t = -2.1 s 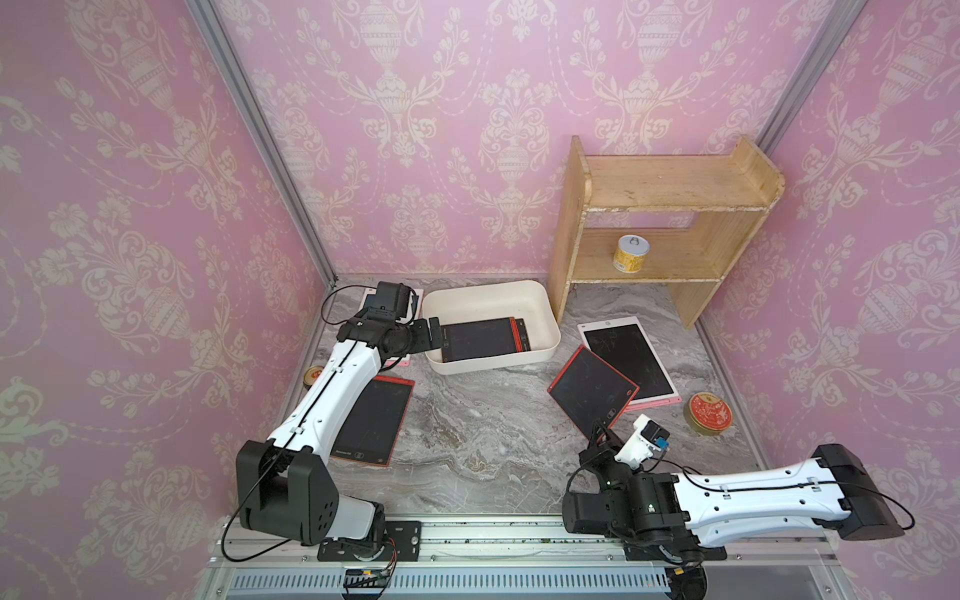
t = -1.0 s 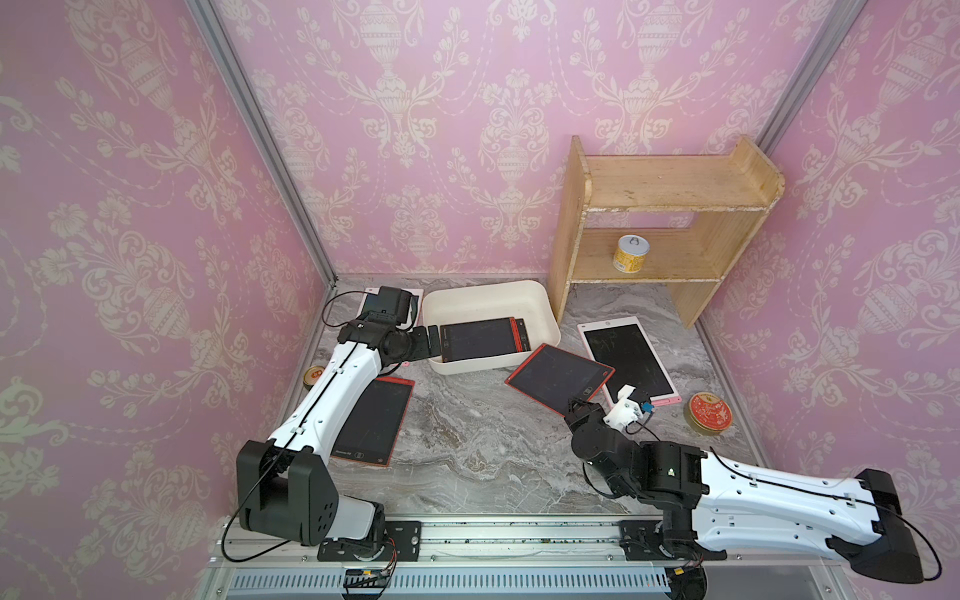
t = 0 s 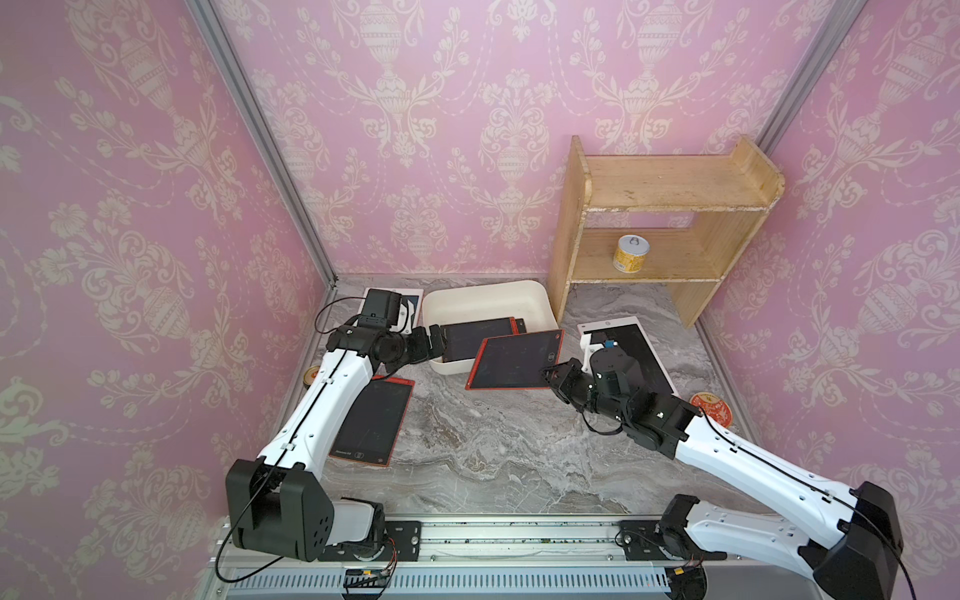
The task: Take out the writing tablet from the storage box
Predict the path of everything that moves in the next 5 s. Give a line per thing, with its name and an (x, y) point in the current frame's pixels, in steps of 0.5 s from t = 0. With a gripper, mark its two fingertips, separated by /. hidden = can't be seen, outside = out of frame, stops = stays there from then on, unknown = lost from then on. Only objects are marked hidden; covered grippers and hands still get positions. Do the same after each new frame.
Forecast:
red-edged black writing tablet: (514, 360) (490, 343) (483, 339) (478, 330) (477, 327) (472, 334) (468, 340) (468, 351) (494, 367) (520, 387) (538, 399)
robot's left gripper: (412, 358)/(447, 345) (428, 369)/(449, 346) (433, 356)/(443, 337) (436, 344)/(440, 331) (435, 336)/(437, 331) (431, 331)/(432, 329) (425, 338)/(426, 335) (427, 344)/(428, 342) (454, 346)/(455, 345) (496, 366)/(498, 365) (519, 370)/(521, 370)
robot's right gripper: (539, 370)/(540, 371) (523, 351)/(524, 352) (518, 344)/(519, 345) (514, 335)/(515, 337) (512, 332)/(513, 334) (509, 335)/(512, 345) (516, 327)/(524, 346) (522, 320)/(531, 338) (534, 315)/(543, 333) (551, 310)/(560, 328) (557, 314)/(566, 332)

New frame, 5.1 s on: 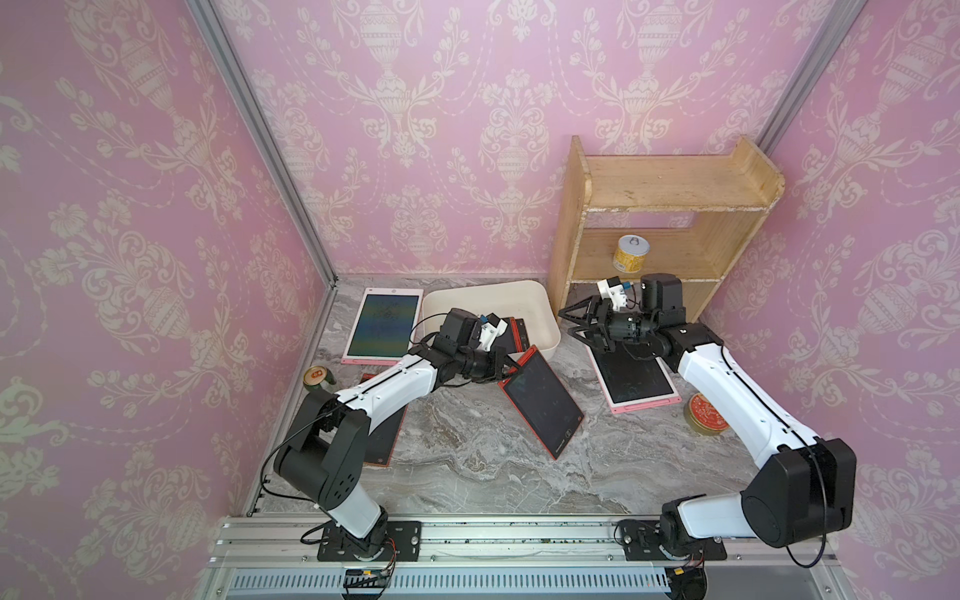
red-edged black writing tablet: (542, 400) (557, 405) (566, 412) (573, 420) (576, 425) stops
robot's left gripper: (521, 372)/(523, 371) (538, 375)/(540, 375) (549, 382)/(551, 382) (545, 385)/(551, 385) (543, 384)/(551, 385) (539, 368)/(555, 371) (487, 334)/(521, 337) (401, 343)/(439, 333) (409, 351)/(443, 340) (417, 349)/(440, 342) (425, 348)/(434, 345)
robot's right gripper: (559, 313)/(568, 331) (565, 322)/(574, 340) (570, 322)/(579, 341) (574, 324)/(582, 342) (575, 325)/(583, 344) (575, 332)/(585, 351) (541, 337)/(569, 350) (501, 321)/(533, 325) (508, 309)/(534, 311) (509, 331)/(529, 331) (502, 333)/(518, 334)

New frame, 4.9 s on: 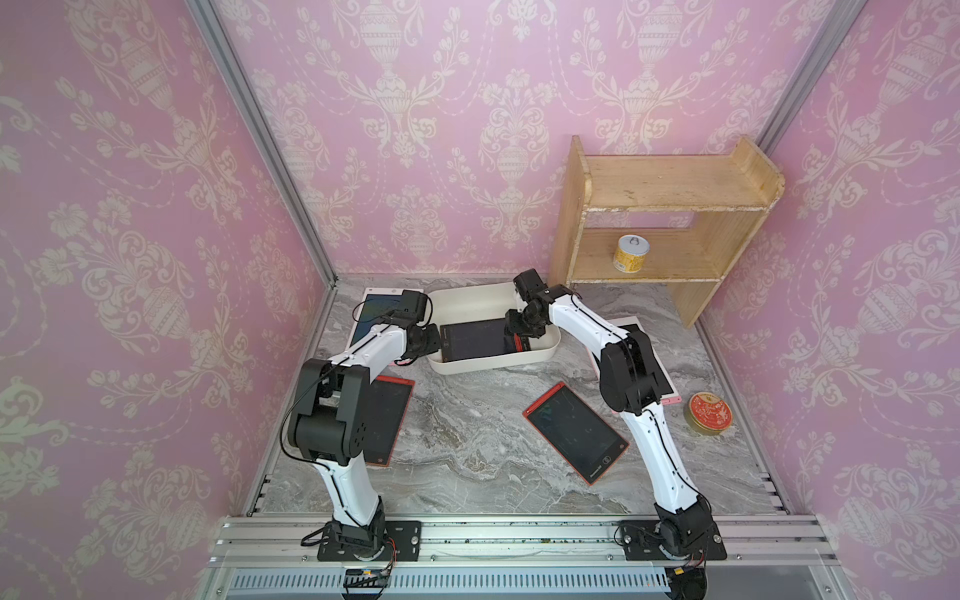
red-edged black writing tablet: (482, 339) (478, 339) (475, 339) (474, 339) (473, 339) (473, 339) (470, 334) (468, 328) (467, 325) (474, 324) (487, 316)
robot's right gripper: (505, 332)/(521, 333) (490, 334)/(504, 335) (488, 331)/(504, 334) (498, 327)/(519, 329) (495, 334)/(514, 336) (490, 330)/(508, 336) (487, 308)/(503, 316) (475, 310)/(489, 318) (485, 316)/(488, 318) (490, 318)/(491, 319) (508, 310)/(509, 311)

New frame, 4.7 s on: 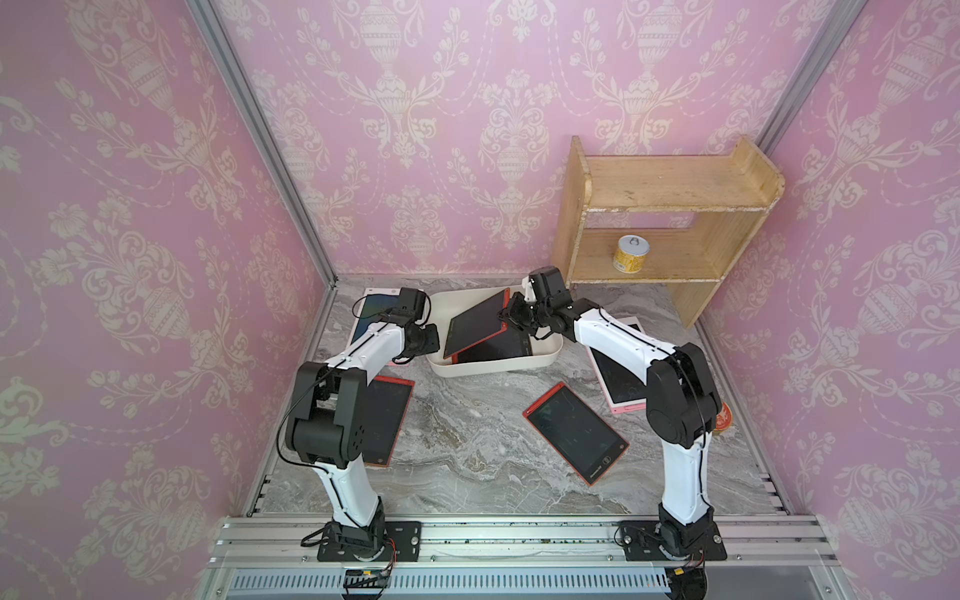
red-edged black writing tablet: (478, 322) (491, 319) (492, 346) (485, 379) (477, 399) (475, 408) (472, 416) (470, 421) stops
robot's left gripper: (421, 347)/(435, 344) (409, 330)/(437, 323) (401, 329)/(438, 320) (403, 329)/(439, 320) (405, 330)/(441, 321) (406, 331)/(442, 322) (406, 333)/(442, 324) (405, 334)/(441, 325) (405, 334)/(441, 325) (404, 334)/(440, 325) (395, 340)/(433, 331)
robot's right gripper: (497, 314)/(498, 315) (511, 315)/(512, 316) (514, 351)/(514, 352) (505, 387)/(505, 388) (496, 410)/(497, 411) (497, 422)/(498, 424) (487, 430)/(488, 432) (480, 428)/(488, 440) (478, 427)/(493, 449) (475, 414)/(495, 446) (482, 404)/(510, 432)

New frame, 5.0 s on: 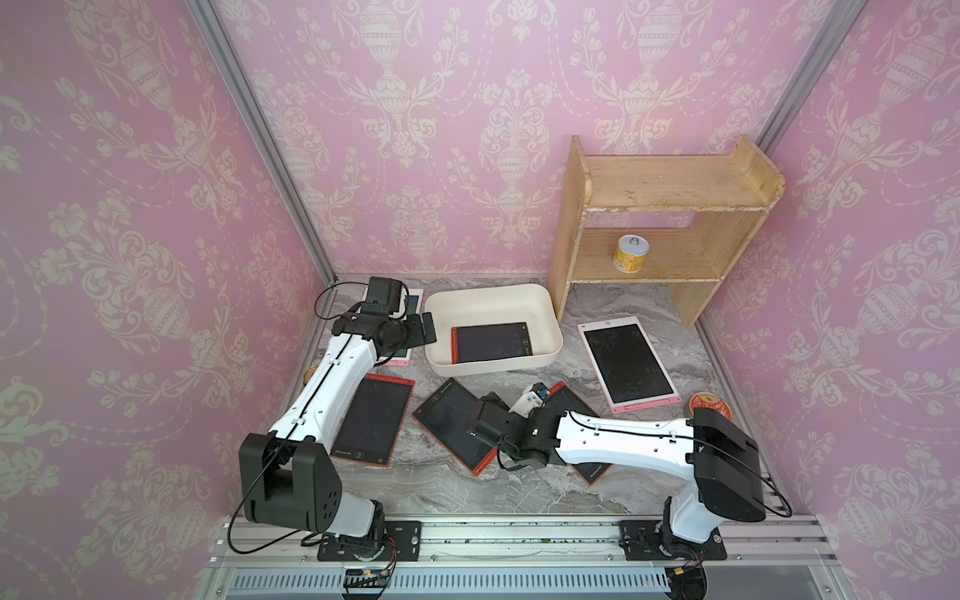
robot's left gripper: (395, 340)/(433, 331) (381, 355)/(421, 345) (377, 377)/(418, 365) stops
robot's right gripper: (482, 404)/(510, 432) (517, 391)/(555, 397) (513, 405)/(545, 391) (506, 422)/(535, 403) (507, 420)/(535, 401) (508, 415)/(535, 396) (507, 418)/(533, 399) (501, 425)/(527, 405) (492, 439)/(517, 418) (483, 452)/(508, 430) (485, 444)/(510, 423)

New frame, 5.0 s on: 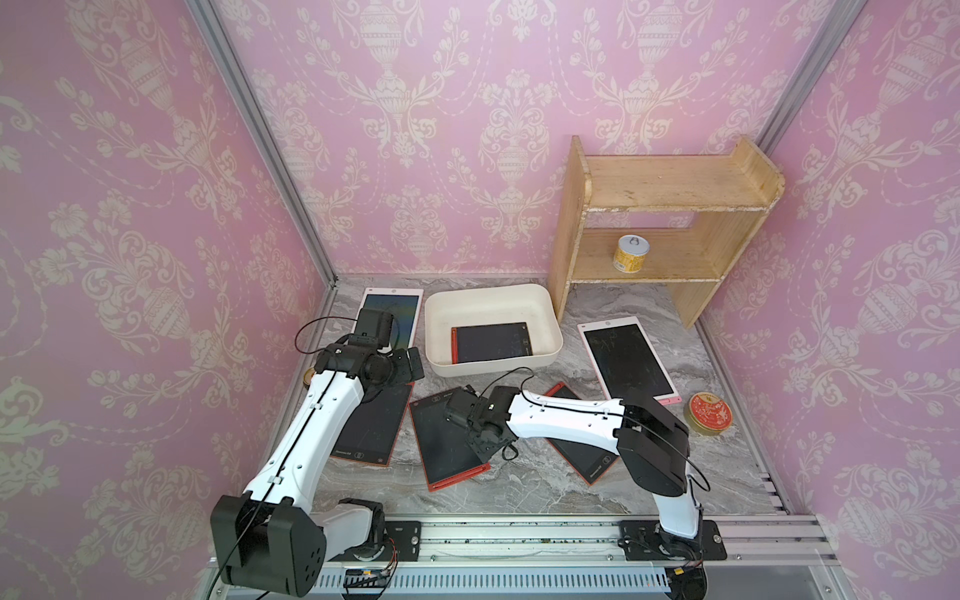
red-edged black writing tablet: (490, 342) (490, 342) (490, 342) (490, 342) (490, 342) (490, 342) (490, 342) (490, 342) (490, 342) (475, 343) (471, 343)
robot's left gripper: (378, 381)/(418, 368) (378, 381)/(418, 368) (379, 381)/(419, 369) (379, 381)/(419, 369) (379, 381)/(419, 369) (380, 382)/(420, 369) (380, 382)/(420, 369) (385, 364)/(424, 353) (396, 354)/(430, 346) (408, 352)/(431, 347) (426, 343)/(428, 343)
robot's right gripper: (485, 444)/(510, 423) (524, 421)/(550, 402) (530, 422)/(556, 401) (528, 421)/(553, 402) (527, 420)/(552, 401) (535, 409)/(561, 393) (546, 398)/(574, 386) (528, 360)/(563, 352) (494, 333)/(527, 332) (508, 330)/(538, 331) (507, 337)/(531, 339)

